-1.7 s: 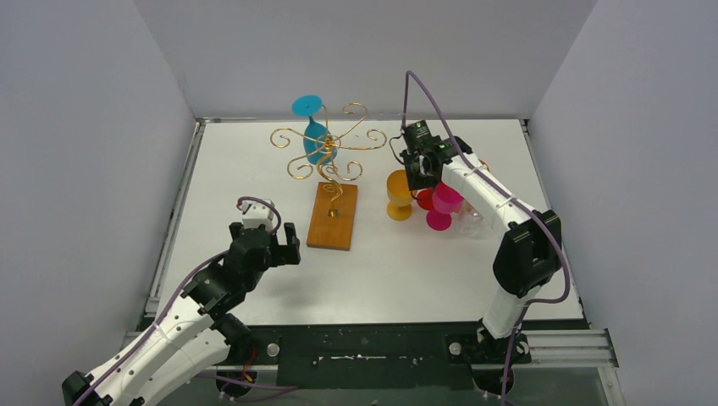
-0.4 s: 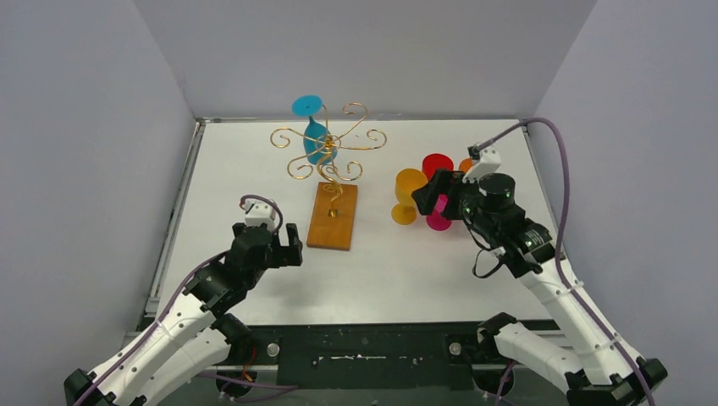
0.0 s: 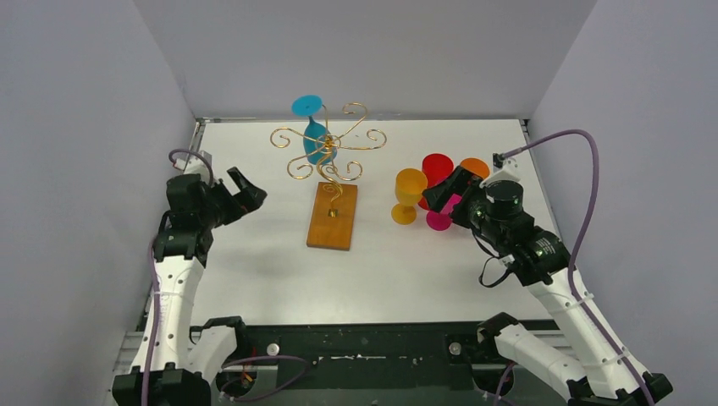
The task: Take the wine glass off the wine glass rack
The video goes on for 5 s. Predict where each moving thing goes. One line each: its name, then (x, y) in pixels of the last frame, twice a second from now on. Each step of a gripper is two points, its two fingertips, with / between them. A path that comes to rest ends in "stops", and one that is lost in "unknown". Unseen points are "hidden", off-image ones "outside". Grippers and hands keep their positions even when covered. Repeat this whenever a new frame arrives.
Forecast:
blue wine glass: (316, 133) (316, 133) (316, 133) (316, 133) (314, 132) (315, 126) (315, 120) stops
robot's left gripper: (237, 206)/(265, 193) (242, 135)/(257, 121) (272, 105)/(281, 95) (295, 109)/(302, 102) (297, 107)/(300, 105) (299, 106)/(300, 105) (301, 104)/(301, 103) stops
robot's right gripper: (424, 192)/(455, 205) (426, 201)/(452, 206) (416, 205)/(443, 211) (416, 206)/(443, 212) (416, 207)/(443, 213) (417, 207)/(444, 214) (418, 209)/(446, 216) stops

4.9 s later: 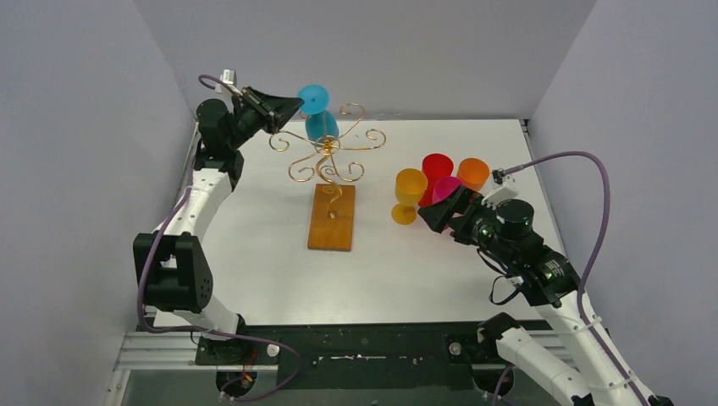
blue wine glass: (319, 117) (317, 120) (314, 125) (309, 129) (299, 130) (271, 127) (244, 147) (260, 164) (281, 171) (294, 189) (316, 221)
robot's left gripper: (302, 101)/(302, 100) (301, 102)/(301, 101) (298, 109)/(299, 108) (294, 113)/(295, 112) (285, 115)/(285, 114) (256, 114)/(256, 113) (235, 135)/(236, 134) (248, 151)/(249, 150) (259, 159)/(259, 158) (276, 183)/(276, 183) (303, 214)/(303, 214)
robot's right gripper: (420, 210)/(447, 219) (420, 211)/(447, 221) (419, 212)/(446, 222) (418, 213)/(445, 224) (417, 214)/(445, 225) (417, 214)/(444, 225) (421, 212)/(447, 221) (418, 211)/(444, 220) (414, 210)/(440, 220) (409, 208)/(435, 218) (397, 205)/(416, 209)

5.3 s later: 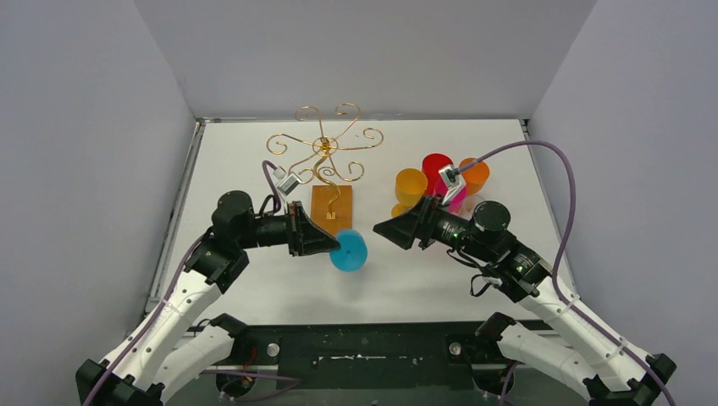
blue wine glass: (349, 250) (357, 244) (360, 242) (362, 240) (366, 238) (368, 234) (368, 231) (363, 233) (359, 236) (354, 239) (356, 243)
robot's left gripper: (339, 242)/(340, 243) (348, 235)/(348, 235) (346, 237)/(347, 238) (349, 237)/(349, 238) (354, 236)/(354, 237) (356, 238)/(358, 243) (363, 250)/(363, 253) (365, 249)/(365, 250) (361, 252)/(361, 253) (355, 273)/(355, 274) (353, 283)/(352, 285)
robot's right gripper: (375, 226)/(390, 221) (351, 254)/(361, 247) (355, 249)/(357, 248) (358, 250)/(359, 249) (362, 250)/(363, 249) (365, 245)/(366, 244) (365, 242)/(365, 241) (361, 243)/(362, 242) (361, 247)/(371, 236) (391, 218)/(421, 220) (391, 210)/(413, 212)

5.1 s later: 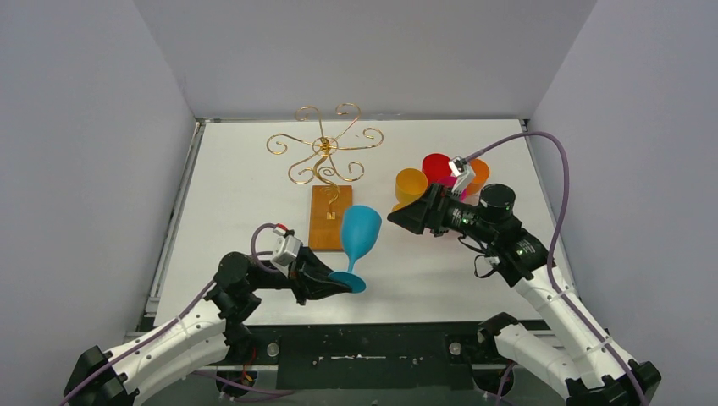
blue wine glass: (357, 244) (360, 247) (362, 251) (363, 257) (366, 260) (367, 269) (366, 266) (370, 261) (384, 246) (406, 252) (423, 246)
robot's left gripper: (352, 284)/(352, 287) (350, 291)/(350, 293) (346, 296)/(345, 299) (346, 302)/(345, 305) (344, 308)/(343, 310) (342, 315)/(341, 318) (354, 290)/(344, 317) (357, 281)/(348, 314) (326, 250)/(343, 275) (309, 228)/(336, 246) (303, 231)/(333, 244)
robot's right gripper: (389, 216)/(406, 215) (390, 224)/(399, 216) (387, 231)/(389, 225) (381, 239)/(379, 234) (381, 242)/(378, 239) (378, 255)/(377, 254) (377, 253)/(376, 252) (380, 248)/(379, 247) (381, 226)/(382, 225) (395, 244)/(398, 243) (414, 236)/(417, 235)

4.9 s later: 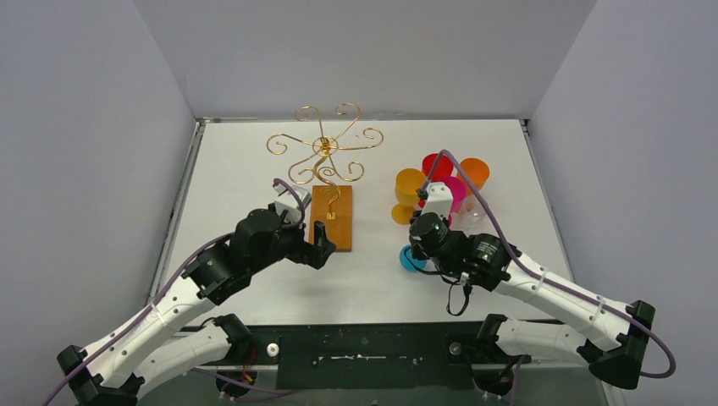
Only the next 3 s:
blue wine glass: (422, 247) (428, 238) (432, 232) stops
robot's left gripper: (304, 231)/(334, 245) (291, 225)/(321, 234) (291, 225)/(321, 234) (289, 226)/(319, 235) (282, 227)/(314, 234) (228, 216)/(261, 204) (200, 188)/(237, 173)
robot's right gripper: (412, 237)/(414, 237) (419, 227)/(422, 227) (420, 222)/(423, 222) (418, 220)/(432, 220) (411, 202)/(446, 201) (461, 176)/(503, 187) (487, 151)/(525, 162)

